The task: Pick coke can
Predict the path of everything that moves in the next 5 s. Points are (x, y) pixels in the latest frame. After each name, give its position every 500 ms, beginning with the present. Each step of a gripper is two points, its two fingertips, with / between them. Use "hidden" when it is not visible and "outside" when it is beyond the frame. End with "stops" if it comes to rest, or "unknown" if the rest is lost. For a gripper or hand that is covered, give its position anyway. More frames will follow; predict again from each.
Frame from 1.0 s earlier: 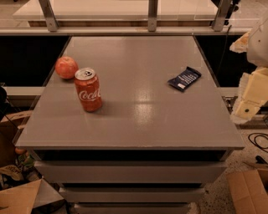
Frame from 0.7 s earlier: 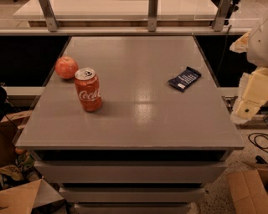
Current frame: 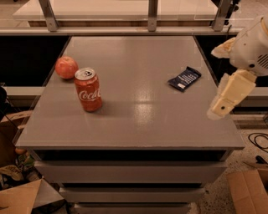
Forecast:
robot gripper: (213, 116)/(213, 52) (188, 114)/(194, 59) (171, 115)/(180, 64) (158, 117)/(167, 68) (144, 120)/(155, 73) (127, 120)/(142, 75) (113, 120)/(130, 77) (102, 117)/(119, 75) (92, 110)/(110, 68) (82, 99)/(96, 71) (79, 93)/(92, 73)

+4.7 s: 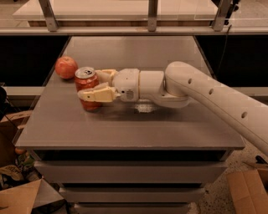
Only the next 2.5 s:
red Coca-Cola can: (88, 89) (87, 87) (88, 79) (89, 71) (89, 67) (89, 64)
robot gripper: (80, 94)/(92, 74) (79, 92)/(91, 73) (80, 84)/(93, 66) (82, 76)/(94, 57) (82, 72)/(94, 53) (81, 69)/(93, 49)

